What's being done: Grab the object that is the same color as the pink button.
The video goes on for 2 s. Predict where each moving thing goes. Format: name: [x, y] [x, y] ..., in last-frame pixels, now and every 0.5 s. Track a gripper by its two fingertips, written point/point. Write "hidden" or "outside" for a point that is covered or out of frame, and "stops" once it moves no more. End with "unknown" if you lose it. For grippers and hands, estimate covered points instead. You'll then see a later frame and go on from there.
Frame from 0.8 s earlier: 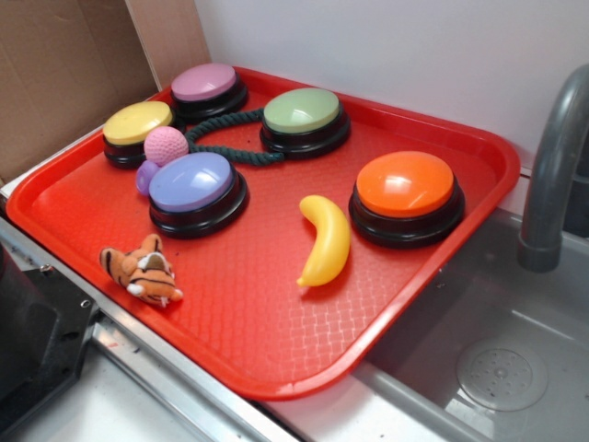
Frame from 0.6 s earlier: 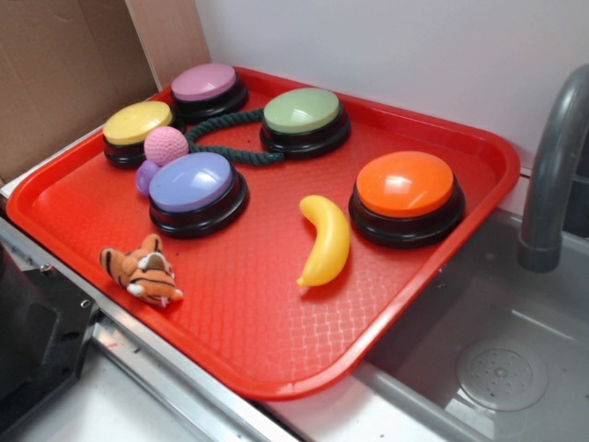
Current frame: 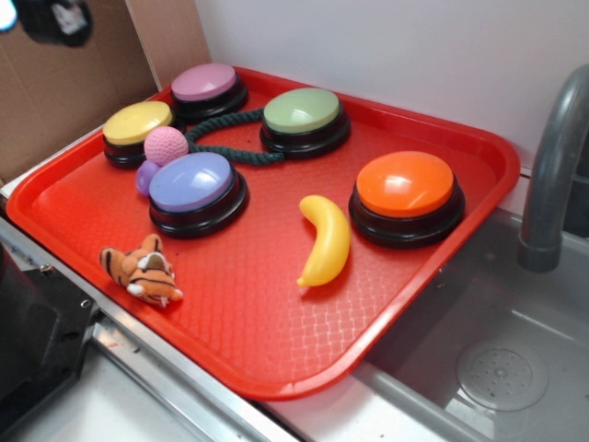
small purple toy: [153, 178] [153, 178] [153, 178] [153, 179] [136, 196]
robot's right gripper: [12, 28]/[73, 36] [59, 87]/[132, 77] [105, 130]/[170, 116] [145, 160]/[203, 143] [149, 155]/[191, 147]

